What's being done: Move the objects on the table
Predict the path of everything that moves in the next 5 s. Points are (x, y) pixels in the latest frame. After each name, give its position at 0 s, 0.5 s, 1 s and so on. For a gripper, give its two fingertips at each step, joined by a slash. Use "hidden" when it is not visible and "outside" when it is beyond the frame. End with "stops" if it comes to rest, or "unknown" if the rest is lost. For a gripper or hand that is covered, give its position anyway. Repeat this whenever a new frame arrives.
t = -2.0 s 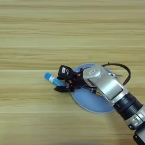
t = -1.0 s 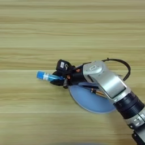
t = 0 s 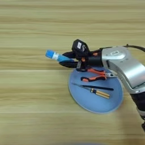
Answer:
blue glue stick: (60, 58) (77, 61) (84, 68) (88, 78) (89, 89) (91, 96) (92, 99) (92, 100) stops
black robot gripper: (59, 63)/(62, 55) (75, 66)/(78, 58) (83, 73)/(87, 65) (87, 83)/(90, 74) (89, 94)/(91, 86) (91, 101)/(93, 92) (91, 103)/(93, 93) (89, 103)/(92, 89) (90, 94)/(93, 78) (93, 74)/(98, 57) (97, 68)/(102, 50)

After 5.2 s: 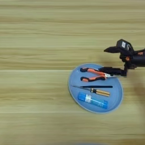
orange and black pliers: (99, 75) (99, 75) (99, 75) (99, 75) (99, 75) (99, 75) (99, 75) (98, 75) (100, 67) (109, 57) (120, 62)
black robot gripper: (98, 69)/(104, 51) (98, 75)/(103, 56) (98, 80)/(102, 62) (98, 85)/(101, 66) (96, 85)/(99, 68) (95, 85)/(98, 70) (95, 83)/(98, 71) (95, 81)/(98, 71) (96, 73)/(100, 63) (104, 62)/(110, 54) (116, 66)/(122, 59)

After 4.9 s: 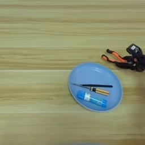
orange and black pliers: (120, 61) (120, 64) (120, 65) stops
black robot gripper: (116, 65)/(122, 59) (115, 68)/(122, 62) (114, 69)/(122, 61) (111, 67)/(122, 56) (107, 55)/(117, 43) (99, 54)/(108, 37) (97, 65)/(103, 45) (94, 77)/(97, 55) (91, 89)/(93, 66) (91, 95)/(92, 73) (92, 97)/(94, 76)

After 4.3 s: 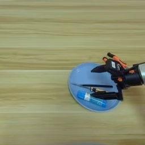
yellow-handled screwdriver: (93, 89) (93, 89) (93, 89) (93, 89) (93, 89) (93, 89) (93, 88) (93, 86) (94, 86) (99, 74) (103, 63)
black robot gripper: (90, 95)/(91, 72) (92, 96)/(93, 75) (93, 97)/(95, 78) (95, 93)/(98, 75) (96, 93)/(99, 75) (97, 94)/(99, 79) (97, 92)/(98, 82) (97, 90)/(98, 84) (98, 90)/(99, 84) (103, 80)/(104, 74) (107, 69)/(110, 63)

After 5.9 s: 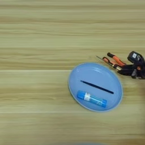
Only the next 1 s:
yellow-handled screwdriver: (114, 66) (115, 71) (114, 71)
black robot gripper: (118, 72)/(121, 67) (118, 76)/(122, 71) (118, 77)/(121, 71)

